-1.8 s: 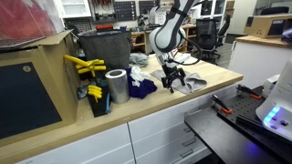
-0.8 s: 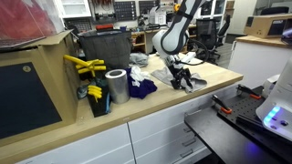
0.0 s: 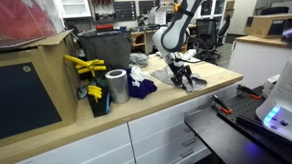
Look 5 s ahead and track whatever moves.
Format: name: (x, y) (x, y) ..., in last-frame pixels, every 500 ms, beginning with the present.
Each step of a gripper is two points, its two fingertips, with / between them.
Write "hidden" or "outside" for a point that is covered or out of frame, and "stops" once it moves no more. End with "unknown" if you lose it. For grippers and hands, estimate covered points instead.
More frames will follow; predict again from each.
grey towel: (181, 80) (180, 80) (178, 79) (176, 78) (175, 79) (175, 82) stops
gripper: (190, 83)/(184, 89) (186, 86)/(184, 88) (181, 84)/(180, 85) (179, 77)/(178, 77) (177, 81)/(176, 82) (180, 82)/(172, 85) (180, 82)/(167, 86) (179, 86)/(167, 91) (175, 91)/(170, 93) (169, 88)/(168, 88) (170, 79)/(170, 79)

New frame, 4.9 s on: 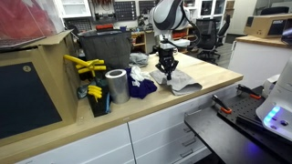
grey towel: (176, 82) (177, 80) (179, 80) (182, 79) (187, 79) (192, 79) (194, 79) stops
gripper: (169, 80)/(169, 80) (185, 74)/(185, 74) (195, 71)/(195, 71) (206, 69)/(206, 69) (220, 70)/(220, 70) (233, 70)/(233, 70) (237, 69)/(230, 71) (226, 66)/(211, 69) (216, 60)/(202, 64) (216, 61)/(202, 65) (212, 61)/(199, 65)

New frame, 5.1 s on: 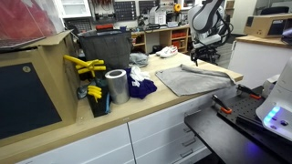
gripper: (211, 62)/(197, 66) (204, 64)/(192, 67) (201, 66)/(189, 67) (198, 67)/(186, 67) (198, 68)/(186, 69) (197, 69)/(187, 69) (192, 69)/(188, 69) (193, 67)/(191, 67) (192, 64)/(190, 64) (194, 62)/(186, 63) (186, 58)/(181, 59)

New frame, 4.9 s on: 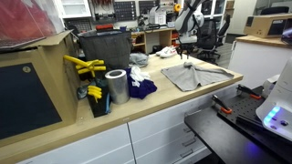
grey towel: (195, 76) (195, 76) (195, 76) (194, 76) (193, 76) (192, 77) (191, 77) stops
gripper: (188, 58)/(182, 59) (179, 63)/(179, 63) (174, 70)/(174, 70) (170, 71)/(170, 71) (164, 73)/(164, 73) (161, 74)/(161, 74) (159, 75)/(159, 75) (162, 74)/(159, 74) (183, 66)/(174, 65) (191, 67)/(181, 65) (192, 67)/(183, 65)

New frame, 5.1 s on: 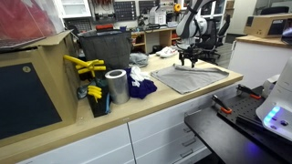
gripper: (193, 67)/(183, 65) (193, 67)/(184, 66) (189, 68)/(185, 67) (188, 68)/(182, 67) (185, 68)/(181, 67) (182, 69)/(182, 69) (183, 62)/(183, 62) (184, 65)/(180, 64) (186, 67)/(178, 65) (185, 68)/(178, 67) (183, 68)/(179, 67)

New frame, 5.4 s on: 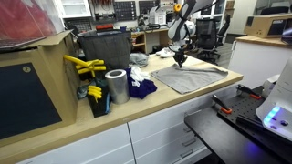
grey towel: (189, 78) (189, 78) (189, 78) (190, 77) (190, 76) (191, 76) (191, 76) (191, 76) (191, 76) (193, 77) (195, 77)
gripper: (181, 67)/(180, 67) (181, 66)/(180, 66) (183, 62)/(182, 62) (191, 60)/(190, 59) (199, 57)/(198, 57) (196, 55)/(195, 55) (191, 54)/(188, 53) (193, 53)/(185, 52) (198, 60)/(188, 60) (207, 71)/(200, 72) (213, 72)/(213, 72)

